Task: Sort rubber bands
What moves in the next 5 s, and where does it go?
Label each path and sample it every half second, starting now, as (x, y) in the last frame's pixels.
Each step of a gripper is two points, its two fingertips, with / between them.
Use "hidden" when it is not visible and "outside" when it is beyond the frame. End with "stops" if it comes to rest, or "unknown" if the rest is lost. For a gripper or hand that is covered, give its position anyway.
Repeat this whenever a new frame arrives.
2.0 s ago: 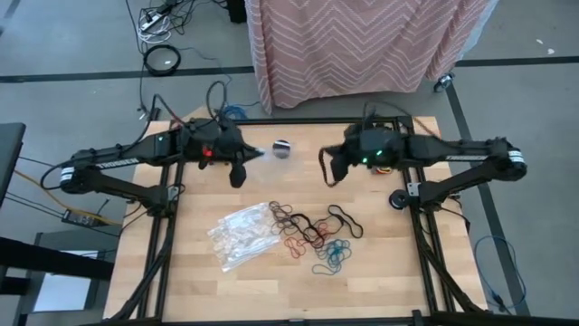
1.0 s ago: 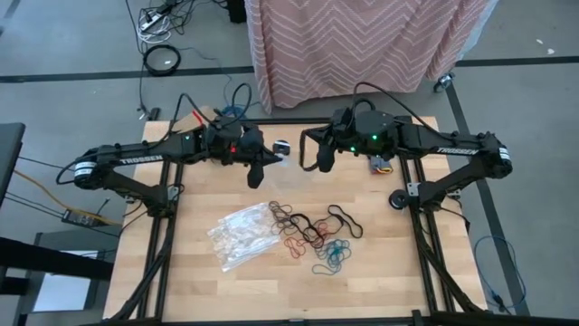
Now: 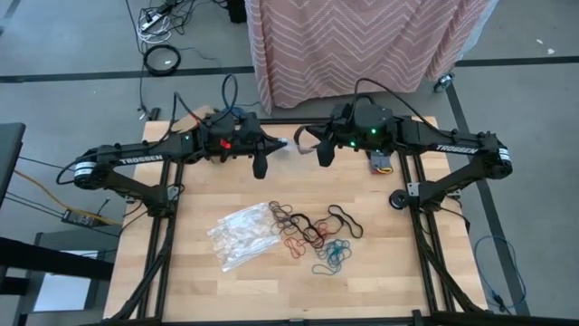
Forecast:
clear plastic zip bag: (293, 157) (293, 158) (295, 162) (295, 163) (291, 170) (287, 178) (285, 179) (283, 177) (287, 180) (281, 167) (270, 142)
black rubber band: (304, 139) (305, 150) (308, 162) (304, 169) (297, 176) (288, 184) (285, 183) (284, 179) (292, 186) (287, 174) (271, 148)
robot's left gripper: (286, 144)/(286, 144) (285, 147)/(285, 147) (286, 150)/(286, 150) (292, 152)/(292, 152) (292, 155)/(292, 155) (294, 165)/(294, 165) (302, 174)/(302, 174) (300, 171)/(300, 171) (286, 160)/(286, 160) (279, 160)/(279, 160) (254, 135)/(254, 135)
robot's right gripper: (307, 128)/(307, 128) (313, 142)/(313, 142) (314, 154)/(314, 154) (307, 160)/(307, 160) (299, 168)/(299, 168) (287, 177)/(287, 171) (285, 174)/(286, 165) (288, 173)/(289, 166) (289, 172)/(289, 165) (301, 166)/(301, 159) (326, 186)/(329, 179)

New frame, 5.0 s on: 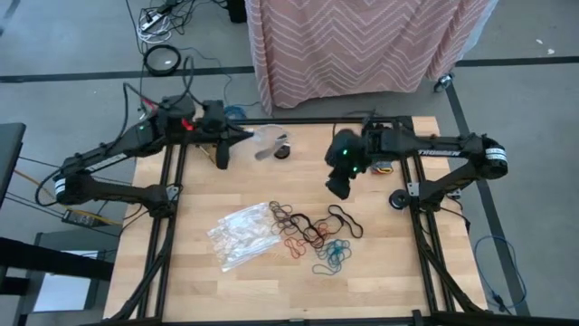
clear plastic zip bag: (270, 142) (272, 146) (275, 150) (279, 155) (282, 157) (283, 157) (287, 152) (293, 149) (306, 154) stops
black rubber band: (271, 148) (273, 152) (275, 157) (278, 163) (281, 165) (281, 165) (286, 159) (293, 156) (307, 162) (311, 161) (311, 159)
black rubber band: (346, 221) (345, 218) (345, 215) (343, 215) (343, 215) (345, 216) (336, 175) (330, 139) (326, 129) (321, 127) (315, 137)
robot's left gripper: (254, 135)/(254, 135) (254, 138)/(254, 138) (258, 139)/(258, 139) (268, 145)/(268, 145) (272, 146)/(272, 146) (272, 147)/(272, 147) (273, 145)/(273, 145) (283, 138)/(283, 138) (299, 147)/(299, 147) (298, 145)/(298, 145) (302, 141)/(302, 141)
robot's right gripper: (326, 186)/(329, 179) (335, 205)/(340, 201) (340, 205)/(344, 202) (323, 186)/(323, 186) (338, 195)/(338, 194) (331, 207)/(335, 200) (327, 188)/(327, 188) (336, 124)/(336, 124) (329, 106)/(329, 106) (324, 108)/(324, 108) (323, 119)/(323, 119)

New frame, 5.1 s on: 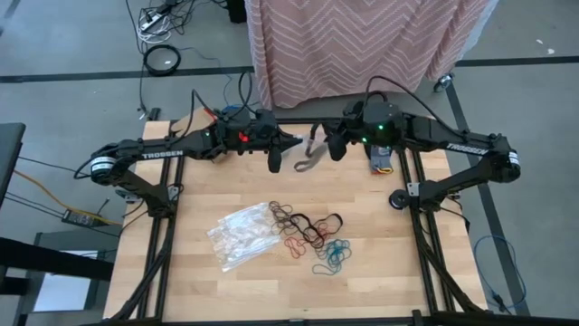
clear plastic zip bag: (309, 152) (310, 161) (305, 163) (304, 163) (296, 164) (296, 156) (294, 148) (283, 140) (272, 132) stops
black rubber band: (311, 158) (312, 171) (304, 176) (307, 172) (293, 173) (294, 162) (292, 152) (279, 146) (267, 141) stops
black rubber band: (313, 140) (317, 156) (309, 162) (310, 163) (303, 167) (300, 157) (294, 148) (282, 143) (270, 137) stops
robot's left gripper: (302, 141)/(302, 141) (302, 147)/(302, 147) (299, 148)/(299, 148) (300, 147)/(300, 147) (301, 152)/(301, 152) (297, 149)/(297, 149) (285, 133)/(285, 133) (257, 117)/(257, 117) (255, 119)/(255, 119) stops
robot's right gripper: (324, 126)/(324, 126) (320, 142)/(320, 142) (312, 153)/(312, 153) (314, 161)/(314, 161) (301, 166)/(301, 164) (306, 166)/(308, 155) (319, 162)/(320, 153) (333, 194)/(335, 185) (333, 215)/(336, 209) (342, 212)/(343, 211) (339, 190)/(339, 190)

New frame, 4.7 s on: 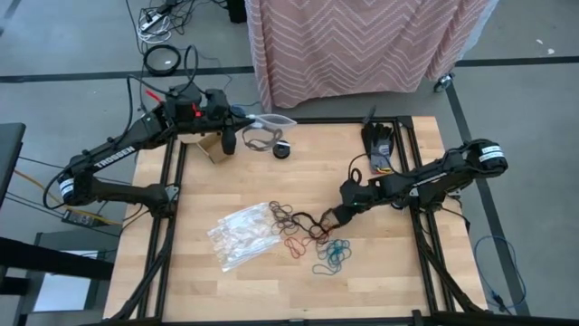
clear plastic zip bag: (268, 131) (271, 135) (274, 137) (274, 137) (277, 138) (282, 140) (298, 152) (299, 151) (301, 149) (298, 147) (291, 150)
black rubber band: (261, 141) (266, 145) (268, 147) (269, 147) (273, 147) (280, 149) (294, 161) (296, 159) (299, 157) (296, 154) (289, 156)
black rubber band: (265, 138) (270, 141) (272, 143) (272, 143) (276, 144) (283, 145) (298, 158) (300, 156) (302, 155) (299, 152) (293, 154)
black rubber band: (326, 223) (327, 222) (327, 222) (326, 221) (331, 197) (339, 158) (346, 113) (332, 125) (317, 136) (307, 143) (300, 148)
red rubber band: (318, 231) (318, 231) (318, 231) (318, 231) (323, 229) (329, 225) stops
robot's left gripper: (255, 121)/(255, 121) (260, 124)/(260, 124) (263, 126)/(263, 126) (263, 126)/(263, 126) (263, 124)/(263, 124) (273, 128)/(273, 128) (290, 140)/(290, 140) (294, 140)/(294, 140) (296, 137)/(296, 137) (297, 137)/(297, 137) (297, 142)/(297, 142)
robot's right gripper: (342, 208)/(342, 208) (341, 181)/(341, 181) (339, 205)/(343, 198) (336, 211)/(340, 204) (338, 195)/(338, 195) (343, 147)/(343, 147) (345, 106)/(345, 106) (328, 108)/(328, 108) (321, 123)/(321, 123) (316, 139)/(316, 139) (300, 148)/(300, 148)

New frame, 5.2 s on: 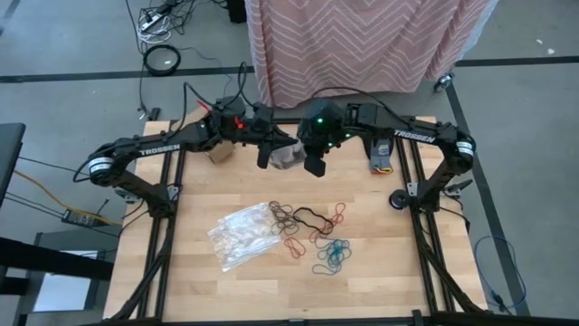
clear plastic zip bag: (289, 152) (288, 154) (288, 157) (287, 165) (289, 156) (295, 158) (294, 161) (289, 163) (283, 165) (292, 165) (267, 129)
black rubber band: (287, 158) (286, 161) (286, 164) (286, 175) (289, 164) (296, 164) (295, 168) (289, 170) (282, 171) (290, 172) (261, 140)
black rubber band: (290, 156) (290, 158) (290, 161) (291, 171) (292, 161) (298, 162) (297, 166) (291, 167) (284, 168) (294, 171) (265, 139)
black rubber band: (297, 150) (296, 153) (294, 156) (295, 165) (294, 157) (298, 156) (297, 159) (290, 162) (284, 165) (296, 171) (270, 139)
robot's left gripper: (297, 142)/(297, 142) (293, 140)/(293, 140) (293, 139)/(293, 139) (293, 139)/(293, 139) (293, 139)/(293, 139) (292, 141)/(292, 141) (293, 140)/(293, 140) (291, 147)/(291, 147) (291, 153)/(291, 153) (289, 149)/(289, 149) (252, 119)/(252, 119)
robot's right gripper: (298, 155)/(298, 155) (289, 154)/(289, 154) (291, 161)/(291, 161) (291, 146)/(291, 146) (288, 150)/(289, 149) (293, 162)/(293, 155) (298, 157)/(298, 149) (298, 162)/(298, 157) (283, 171)/(284, 164) (309, 160)/(310, 153) (318, 174)/(319, 166)

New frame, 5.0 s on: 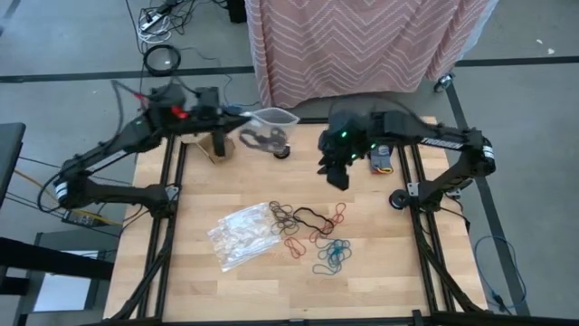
clear plastic zip bag: (267, 129) (263, 131) (258, 133) (254, 135) (268, 151) (281, 168) (286, 170) (287, 168) (289, 172) stops
black rubber band: (261, 140) (257, 142) (252, 143) (248, 144) (264, 159) (280, 174) (285, 176) (286, 174) (288, 179) stops
black rubber band: (265, 139) (261, 141) (257, 142) (252, 143) (268, 159) (284, 174) (288, 176) (290, 174) (291, 179) stops
black rubber band: (270, 139) (265, 140) (261, 141) (256, 142) (271, 158) (286, 174) (291, 176) (293, 175) (294, 180) stops
black rubber band: (313, 220) (313, 219) (314, 217) (314, 216) (315, 188) (316, 160) stops
robot's left gripper: (252, 119)/(252, 119) (237, 121)/(237, 121) (242, 125)/(242, 125) (245, 125)/(245, 125) (264, 143)/(264, 143) (280, 157)/(280, 157) (286, 157)/(286, 157) stops
robot's right gripper: (318, 174)/(319, 166) (314, 203)/(316, 197) (317, 226)/(319, 220) (320, 210)/(320, 210) (322, 173)/(322, 173) (316, 140)/(316, 140) (307, 149)/(307, 149) (309, 172)/(309, 172) (313, 158)/(313, 158) (310, 155)/(310, 155) (314, 165)/(314, 165)

